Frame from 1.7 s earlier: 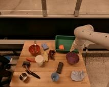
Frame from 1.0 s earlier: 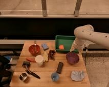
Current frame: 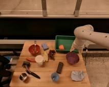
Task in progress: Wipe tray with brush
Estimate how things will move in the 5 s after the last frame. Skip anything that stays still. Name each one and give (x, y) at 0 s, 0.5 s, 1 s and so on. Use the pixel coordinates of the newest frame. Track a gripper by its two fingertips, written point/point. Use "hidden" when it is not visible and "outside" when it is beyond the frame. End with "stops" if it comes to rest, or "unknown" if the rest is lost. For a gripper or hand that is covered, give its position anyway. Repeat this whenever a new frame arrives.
robot's right gripper: (71, 51)/(82, 54) (71, 51)/(81, 54) (60, 49)/(71, 50) (44, 52)/(55, 49) (42, 53)/(53, 50) (40, 55)/(50, 52) (32, 62)/(41, 56) (30, 66)/(39, 60) (25, 70)/(34, 64) (22, 71)/(31, 64) (22, 69)/(31, 62)

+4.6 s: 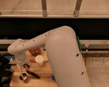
black-handled brush: (30, 70) (30, 70) (30, 70) (30, 70) (31, 69) (31, 69) (32, 67) (36, 63) (43, 59) (52, 55) (53, 55)
robot's right gripper: (22, 71)/(31, 64) (22, 69)/(31, 62) (24, 69)/(32, 63) (23, 70)/(32, 65) (26, 71)/(30, 68) (28, 70)/(28, 69) (28, 66)/(29, 65) (30, 61)/(31, 61) (40, 56)/(41, 56) (50, 52)/(51, 52) (53, 52)/(54, 52)

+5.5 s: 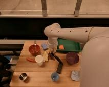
black-handled brush: (54, 55) (57, 50) (61, 48) (66, 48) (70, 47) (71, 47) (72, 47) (73, 47) (74, 46) (71, 46) (71, 47)
robot's right gripper: (53, 52)/(54, 52) (55, 49)/(56, 49) (59, 44)/(59, 44) (66, 44)/(66, 44) (71, 45)/(72, 45) (73, 44)/(73, 44) (73, 44)/(73, 44) (75, 44)/(76, 44) (75, 43)/(76, 43) (70, 42)/(71, 42) (71, 45)/(71, 45)

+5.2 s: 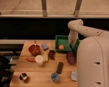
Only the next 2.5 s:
black-handled brush: (72, 47) (73, 43) (72, 44) (71, 46) (75, 46) (77, 45)
robot's right gripper: (72, 44)/(73, 44) (74, 40)/(74, 40) (71, 40)/(72, 40) (69, 43)/(70, 43) (74, 43)/(75, 43) (78, 42)/(79, 42)

